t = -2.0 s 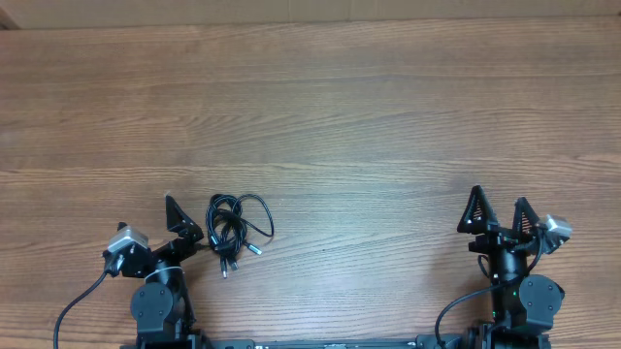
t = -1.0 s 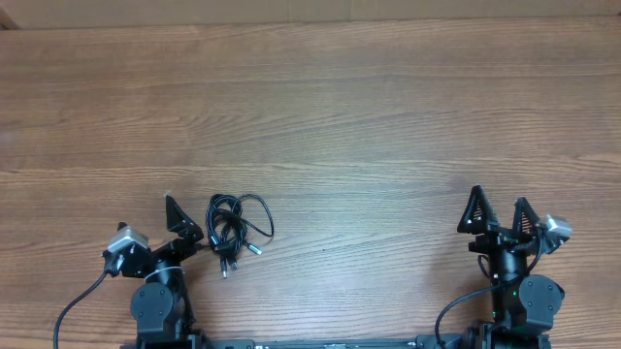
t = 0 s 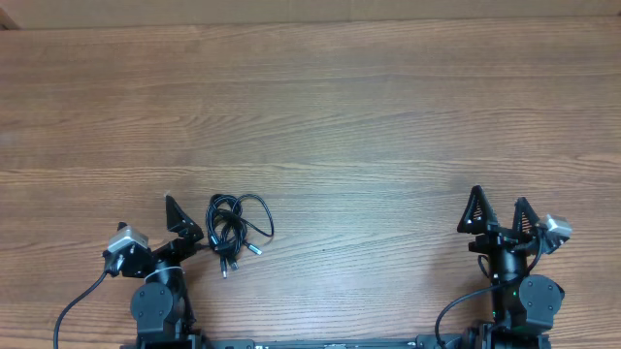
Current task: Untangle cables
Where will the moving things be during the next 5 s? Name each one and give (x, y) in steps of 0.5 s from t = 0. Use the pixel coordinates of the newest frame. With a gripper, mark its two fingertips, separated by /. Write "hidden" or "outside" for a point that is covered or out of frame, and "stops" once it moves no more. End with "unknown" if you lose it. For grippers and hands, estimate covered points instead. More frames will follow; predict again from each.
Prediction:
robot's left gripper: (126, 222)/(168, 198) (126, 222)/(168, 198) (126, 222)/(169, 197) (135, 223)/(185, 205) (120, 214)/(177, 195) (142, 207)/(200, 199) (175, 208)/(227, 208) (181, 203)/(229, 214) (183, 203)/(227, 219) (169, 203)/(211, 220) (187, 203)/(226, 220)

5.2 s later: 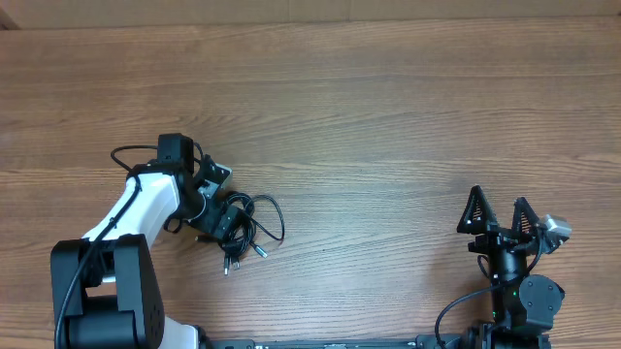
tangled black cable bundle: (241, 227) (249, 210) (285, 193) (325, 192) (347, 197) (362, 199) (377, 201) (392, 208) (408, 225) (413, 223) (419, 214)
robot's left gripper: (192, 211)/(230, 227) (228, 206)/(228, 207) (274, 190)/(274, 190) (312, 178)/(312, 178) (326, 190)/(327, 190) (316, 172)/(316, 172) (344, 184)/(344, 184) (379, 180)/(380, 180) (403, 195)/(403, 195) (412, 193)/(413, 193) (421, 183)/(421, 183)
robot's right gripper: (478, 189)/(518, 199) (478, 189)/(518, 199) (478, 189)/(518, 199) (478, 189)/(518, 199) (479, 188)/(520, 199) (462, 190)/(505, 190) (462, 192)/(512, 192) (444, 203)/(486, 192) (439, 209)/(478, 191) (433, 222)/(459, 196) (435, 222)/(451, 203)

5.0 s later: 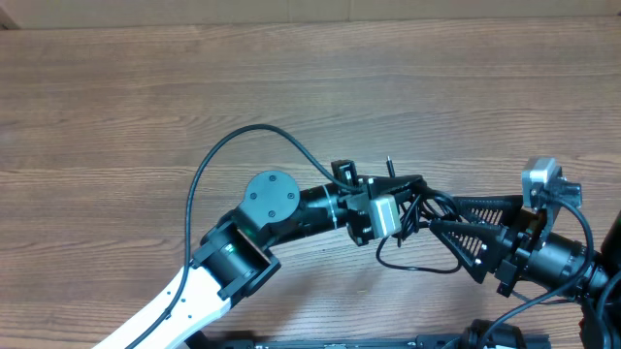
tangled black cable bundle: (419, 214) (429, 212) (440, 196) (448, 169) (446, 164) (444, 161) (438, 167) (434, 171) (424, 158) (413, 153) (405, 158)
robot's left gripper: (421, 183)/(421, 183) (428, 176)/(428, 177) (397, 129)/(428, 194) (338, 140)/(383, 178) (356, 159)/(387, 156) (383, 182)/(397, 163) (401, 171)/(407, 149) (406, 164)/(408, 155) (399, 144)/(399, 144) (394, 142)/(396, 144) (393, 146)/(394, 148)
robot's right gripper: (435, 222)/(451, 203) (445, 210)/(445, 210) (465, 183)/(465, 182) (482, 148)/(482, 148) (476, 150)/(476, 150) (480, 141)/(480, 141) (469, 154)/(470, 154) (467, 158)/(467, 158) (464, 154)/(464, 154) (456, 170)/(482, 159) (450, 186)/(480, 166)

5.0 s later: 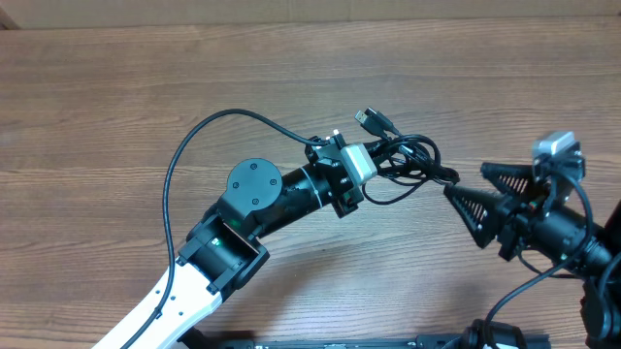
tangled black cable bundle: (405, 158) (415, 172) (414, 173) (417, 167) (420, 163) (421, 166) stops
robot's left gripper: (393, 146)/(394, 148) (403, 159)/(404, 161) (405, 161)/(406, 163) (399, 152)/(400, 153) (393, 145)/(394, 146) (395, 152)/(396, 154) (404, 159)/(405, 160) stops
robot's right gripper: (450, 186)/(480, 166) (448, 193)/(472, 168) (456, 186)/(458, 183) (462, 179)/(462, 178) (508, 160)/(508, 160) (453, 187)/(475, 168) (455, 186)/(455, 186) (493, 166)/(493, 166) (488, 167)/(504, 164) (450, 188)/(472, 170) (454, 189)/(454, 188)

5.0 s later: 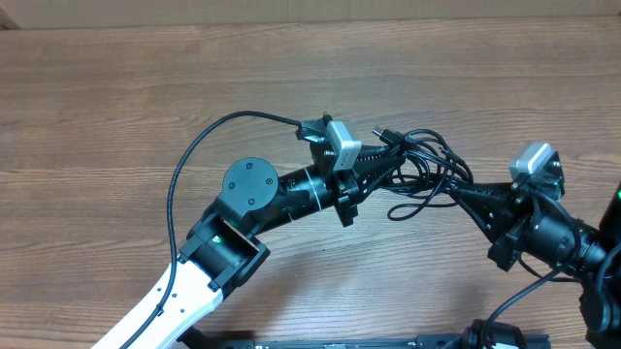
tangled black cable bundle: (422, 170) (420, 174) (417, 181) (412, 183) (412, 182) (418, 180) (422, 171) (412, 161) (407, 156) (396, 136) (396, 134)
robot's left gripper: (402, 155)/(402, 157) (400, 162)/(400, 163) (396, 166)/(396, 167) (398, 170)/(398, 171) (397, 163)/(397, 164) (395, 162)/(396, 163) (391, 157)/(392, 157) (386, 151)/(387, 152) (383, 146)/(383, 146) (363, 122)/(364, 122) (362, 120)/(362, 120)
robot's right gripper: (454, 189)/(454, 188) (449, 192)/(466, 174) (450, 192)/(465, 176) (447, 198)/(447, 198) (444, 205)/(448, 200) (459, 185)/(460, 185) (513, 177)/(513, 177) (491, 172)/(539, 189) (478, 180)/(527, 197) (445, 194)/(482, 201) (441, 176)/(472, 182)

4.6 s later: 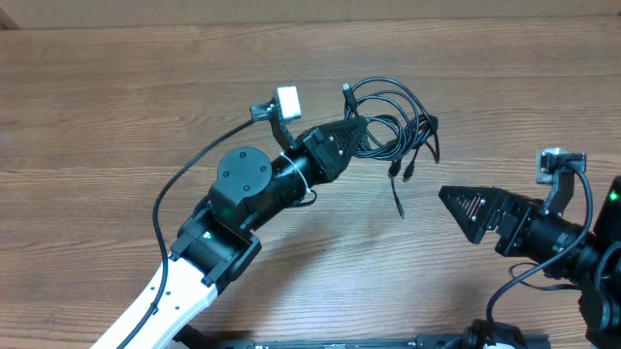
tangled black cable bundle: (393, 131) (397, 135) (401, 140) (396, 137) (395, 139) (401, 140) (407, 139) (410, 139) (411, 141) (409, 143) (401, 146)
robot's left gripper: (362, 121)/(363, 121) (362, 120)/(362, 120) (374, 131)/(375, 130) (369, 128)/(370, 128) (373, 132)/(373, 132) (376, 132)/(376, 132) (394, 141)/(394, 141) (388, 132)/(389, 132) (392, 135)/(392, 135) stops
robot's right gripper: (444, 193)/(480, 198) (440, 171)/(470, 177) (445, 145)/(473, 160) (448, 150)/(473, 161) (443, 143)/(456, 154) (444, 144)/(453, 153) (432, 150)/(440, 157) (435, 154)/(440, 159) (437, 154)/(439, 155) (439, 153)/(439, 153) (432, 167)/(432, 167)

